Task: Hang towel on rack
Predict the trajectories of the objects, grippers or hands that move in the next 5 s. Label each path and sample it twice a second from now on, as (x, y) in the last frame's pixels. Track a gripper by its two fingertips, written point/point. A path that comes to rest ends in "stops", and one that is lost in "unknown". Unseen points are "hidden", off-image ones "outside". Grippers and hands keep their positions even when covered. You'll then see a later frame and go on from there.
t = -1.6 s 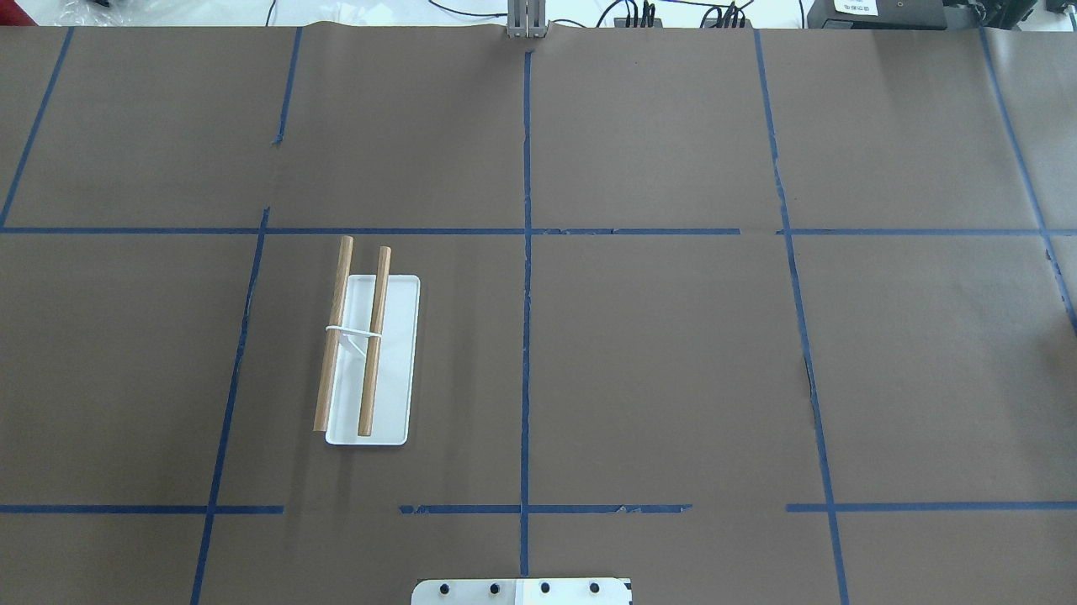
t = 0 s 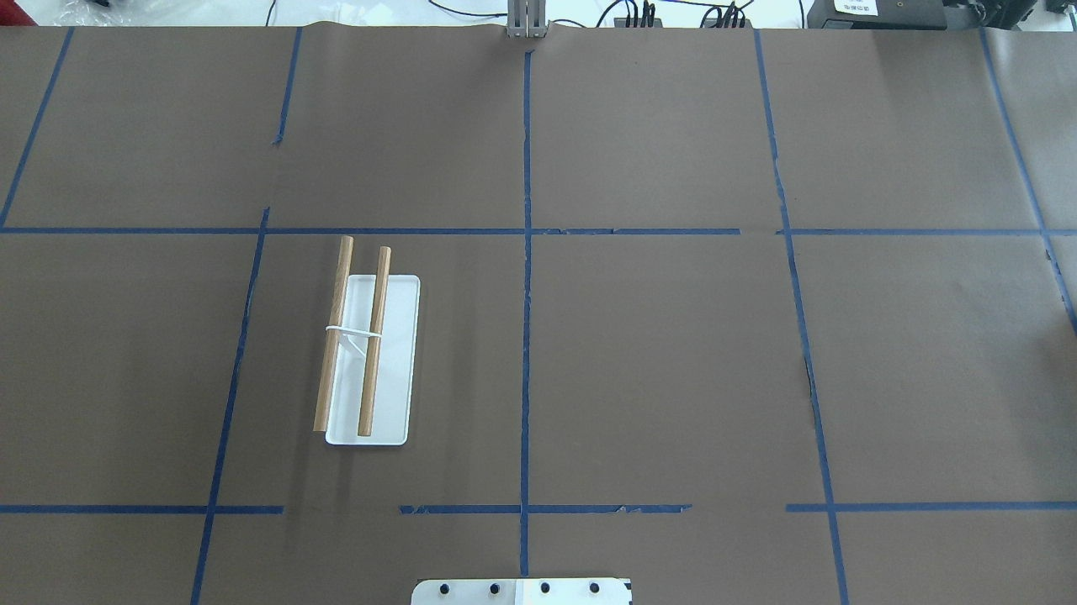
purple towel: hidden hidden hidden hidden hidden (1044, 240) (992, 176) (848, 172) (654, 212) (597, 237) (545, 261)
robot's left gripper: outside outside outside outside outside outside outside (152, 112)/(211, 99) (316, 171)/(375, 126) (419, 211)/(468, 154) (461, 226)/(508, 166)
robot's right gripper: outside outside outside outside outside outside (964, 137)/(967, 134) (777, 152)/(779, 150) (664, 193)/(667, 190) (579, 229)/(582, 226) (551, 251)/(554, 248)

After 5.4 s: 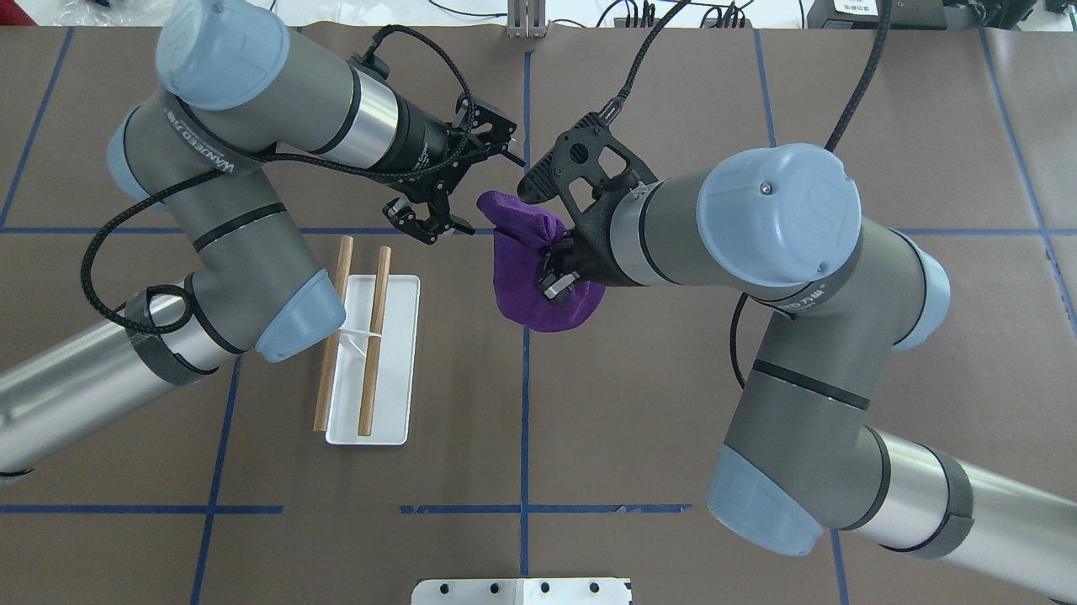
purple towel: (544, 264) (544, 265) (544, 267) (528, 269) (506, 271) (480, 273) (436, 279) (392, 285) (360, 287) (362, 285) (382, 287)
robot's left gripper: (473, 226)/(519, 166) (496, 213)/(516, 186) (505, 202)/(510, 196) (506, 200)/(507, 198) (498, 203)/(500, 201) (435, 225)/(437, 224) (348, 258)/(349, 257) (272, 272)/(274, 271) (243, 270)/(245, 270) (231, 270)/(243, 267) (110, 250)/(165, 258)
robot's right gripper: (548, 255)/(551, 251) (546, 255)/(549, 251) (546, 255)/(549, 252) (546, 258)/(551, 253) (569, 276)/(616, 229) (673, 231)/(730, 190) (809, 191)/(854, 145) (927, 168)/(961, 119) (954, 163)/(987, 114) (965, 163)/(998, 113) (1060, 172)/outside

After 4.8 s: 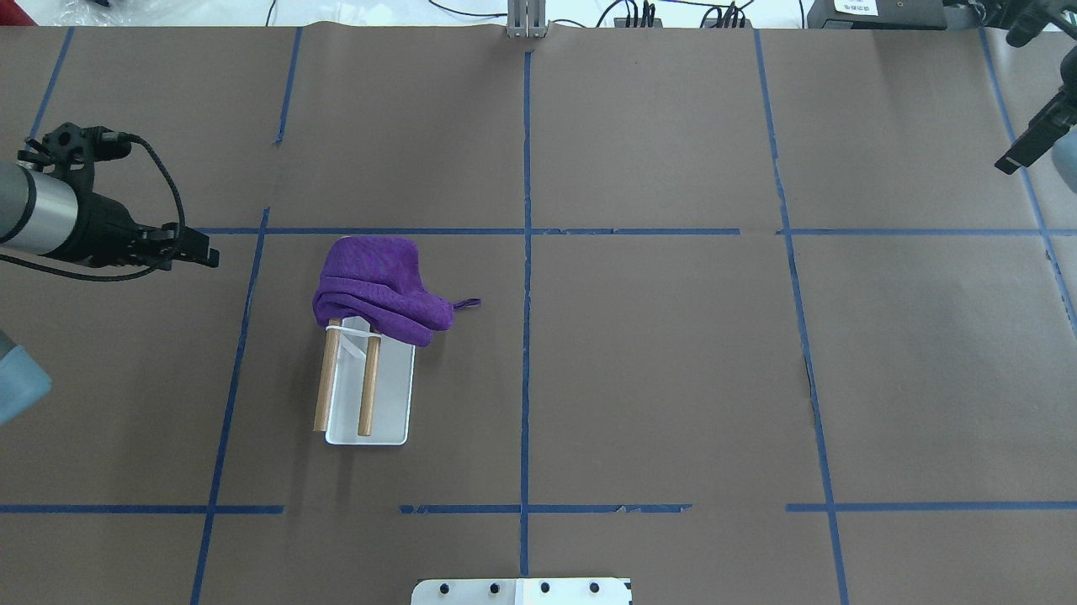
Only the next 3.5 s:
robot's left gripper: (174, 263)/(214, 261) outside/(55, 245) outside outside outside outside outside outside
robot's right gripper: (1011, 167)/(1049, 124) outside outside outside outside outside stops

